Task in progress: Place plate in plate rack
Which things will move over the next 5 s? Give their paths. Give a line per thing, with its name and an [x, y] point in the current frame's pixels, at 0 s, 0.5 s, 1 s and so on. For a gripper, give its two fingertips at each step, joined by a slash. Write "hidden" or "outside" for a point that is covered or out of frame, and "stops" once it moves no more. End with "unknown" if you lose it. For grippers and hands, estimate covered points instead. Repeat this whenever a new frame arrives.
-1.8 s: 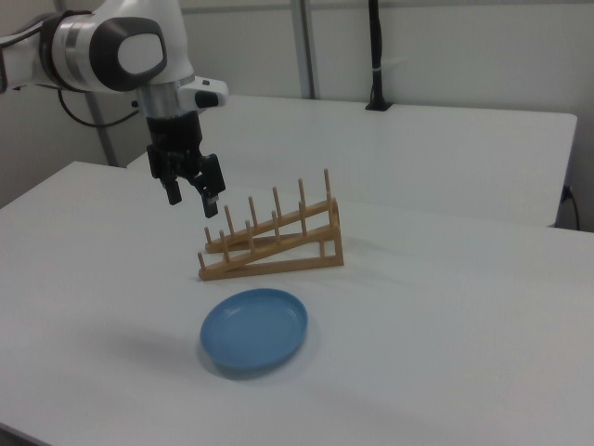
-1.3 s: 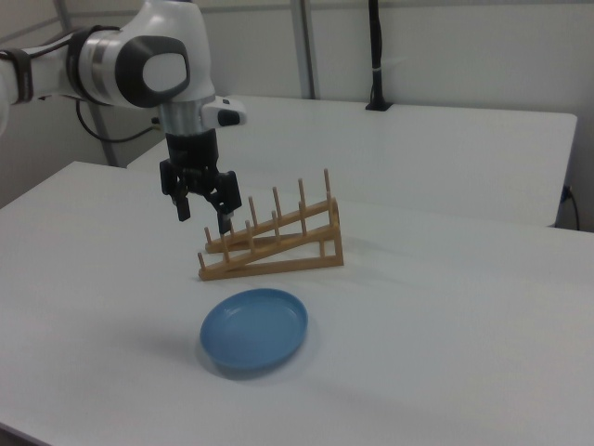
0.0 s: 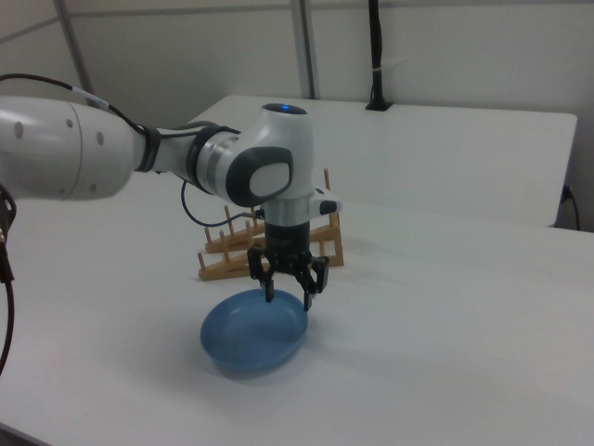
blue plate: [254, 330] [258, 322] [261, 314] [265, 290] [266, 225] [253, 193] [249, 178] [251, 182] [247, 183] [241, 184] [236, 186]
gripper: [308, 309]/[273, 301] [309, 333]/[285, 328] [302, 326]/[296, 325] [316, 287]/[313, 286] [312, 192]/[310, 192] [289, 138]/[286, 140] [269, 148]/[267, 149] [266, 146]/[264, 147] [260, 146]/[258, 148] [255, 147]/[253, 149] [259, 142]/[258, 144]

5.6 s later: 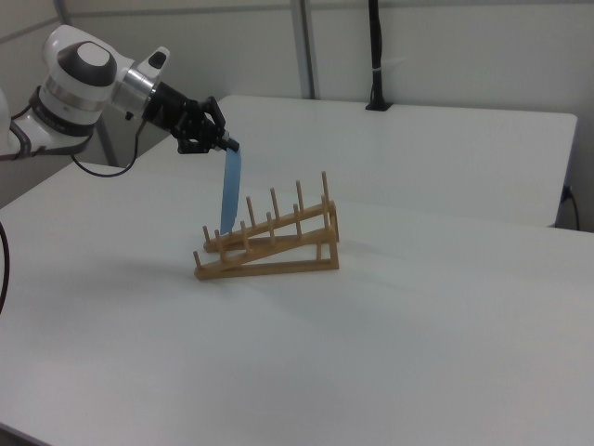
blue plate: [231, 190] [234, 199] [235, 212] [225, 215] [212, 215] [208, 217] [209, 220] [210, 223] [210, 223] [210, 223] [213, 219]
gripper: [238, 149]/[237, 151] [240, 155]/[239, 157] [249, 169]/[242, 178] [239, 172]/[214, 191] [208, 173]/[178, 168] [210, 172]/[179, 163] [210, 183]/[176, 175] [211, 188]/[176, 179] [180, 197]/[149, 187] [128, 223]/[122, 205] [144, 229]/[146, 210]

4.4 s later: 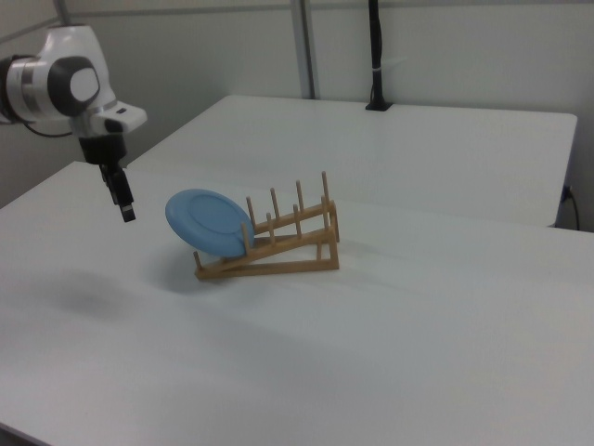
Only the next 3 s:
blue plate: [210, 223] [213, 219] [216, 216] [222, 213] [237, 214] stops
gripper: [131, 220]/[122, 204] [141, 230]/[143, 210] [170, 220]/[173, 200] [199, 211]/[203, 190] [232, 205]/[238, 182] [222, 199]/[221, 178] [204, 199]/[180, 190]

